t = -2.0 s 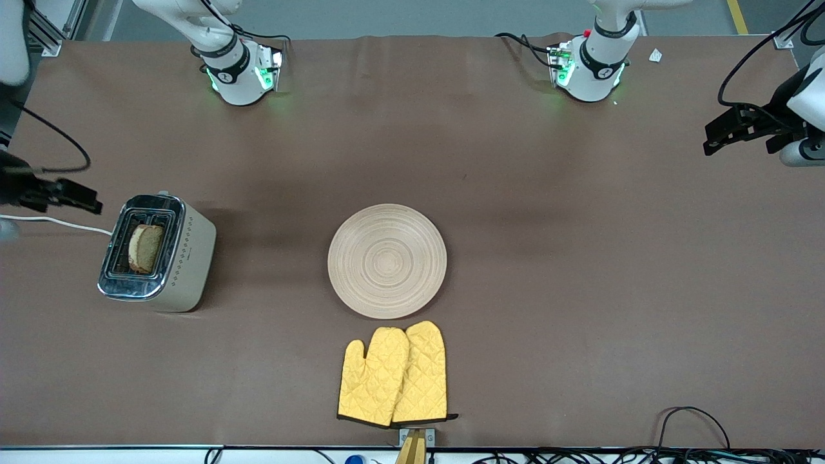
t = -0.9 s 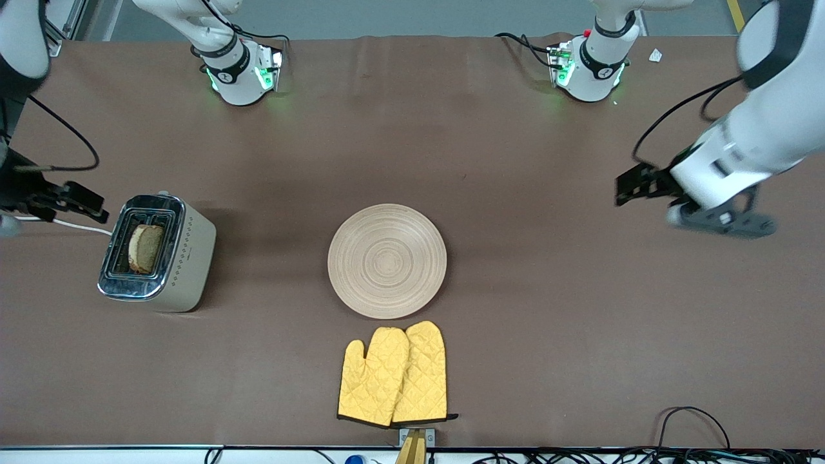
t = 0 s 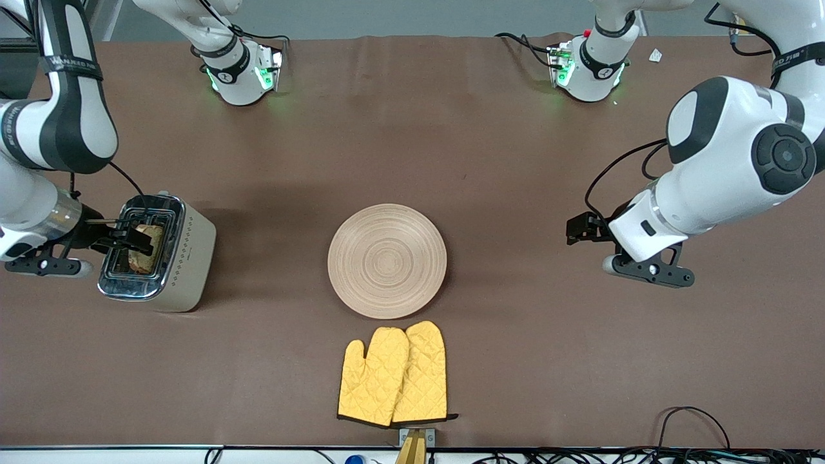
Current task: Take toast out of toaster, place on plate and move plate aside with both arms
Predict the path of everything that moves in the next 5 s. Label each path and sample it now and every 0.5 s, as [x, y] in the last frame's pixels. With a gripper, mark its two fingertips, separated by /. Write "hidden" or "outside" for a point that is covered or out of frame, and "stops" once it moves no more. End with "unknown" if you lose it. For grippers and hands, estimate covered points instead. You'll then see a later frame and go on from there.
slice of toast: [149, 249] [149, 249] [147, 249] [140, 247] [153, 246] [219, 256] [314, 269] [361, 263] [368, 263] [358, 264] [358, 264]
robot's left gripper: [570, 240]/[614, 250] [571, 242]/[614, 252] [567, 243]/[609, 252] [572, 243]/[615, 252] [587, 246]/[630, 253] [596, 247]/[639, 253] [608, 250]/[651, 255] [577, 251]/[615, 256] [545, 248]/[578, 255] [510, 250]/[538, 254] [474, 249]/[496, 254]
robot's right gripper: [109, 250]/[149, 252] [130, 246]/[165, 248] [137, 248]/[151, 249] [127, 249]/[130, 249] [109, 240]/[113, 240] [201, 252]/[204, 253] [308, 265]/[311, 265] [358, 259]/[360, 259] [349, 259]/[351, 259] [335, 259]/[343, 259] [322, 260]/[348, 258]

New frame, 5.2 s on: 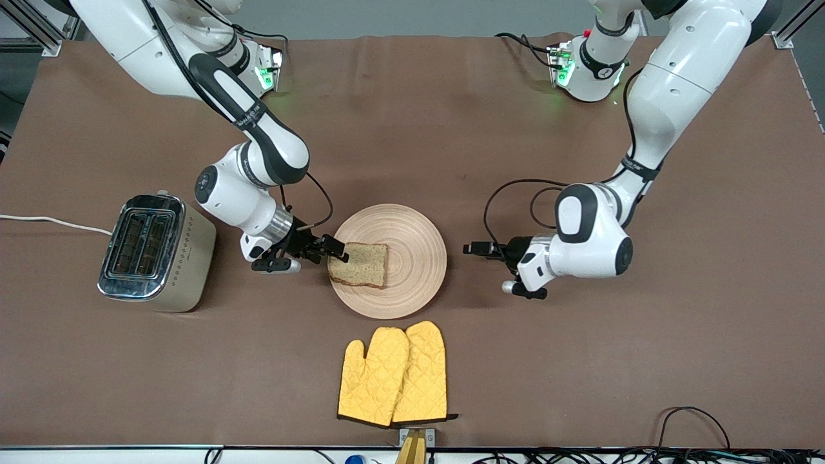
slice of toast: [358, 264] [358, 264] [358, 263] [357, 261] [364, 264] [386, 287] [434, 315] [495, 318] [548, 321] [581, 305] [590, 295]
round wooden plate: [387, 260] [387, 260] [387, 260] [386, 260] [391, 267] [418, 287] [470, 313] [530, 316] [583, 318] [615, 303] [622, 293]
robot's left gripper: [463, 249]/[485, 254] [445, 245]/[462, 251] [434, 246]/[447, 251] [432, 248]/[435, 249] [441, 260]/[443, 261] [461, 274]/[463, 275] [528, 298]/[530, 298] [595, 303]/[596, 303] [634, 300]/[635, 300] [665, 288]/[666, 289] [670, 274]/[671, 274]
robot's right gripper: [320, 261]/[347, 260] [252, 276]/[280, 275] [149, 261]/[178, 259] [63, 211]/[108, 209] [12, 165]/[67, 164] [22, 155]/[78, 156] [8, 154]/[67, 155] [21, 161]/[78, 162] stops

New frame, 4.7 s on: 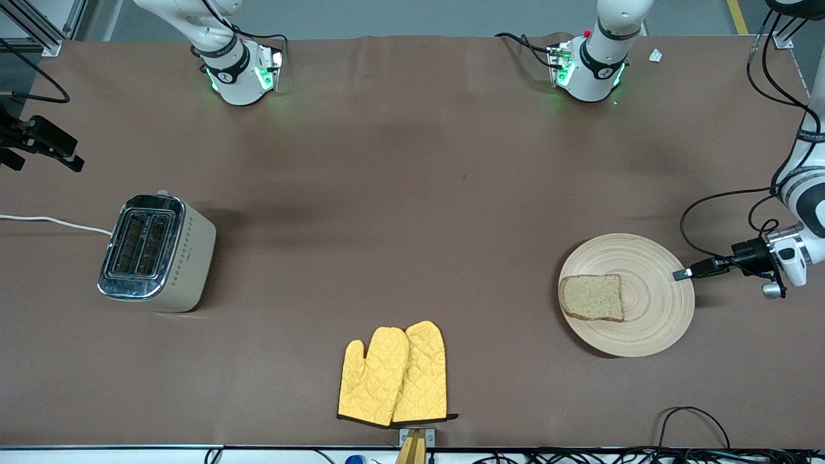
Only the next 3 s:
robot's left gripper: [676, 278]/[676, 279] [664, 274]/[664, 275] [669, 277]/[670, 281] [709, 288]/[717, 296] [758, 246]/[783, 247] [725, 204]/[771, 202] [697, 158]/[753, 153]

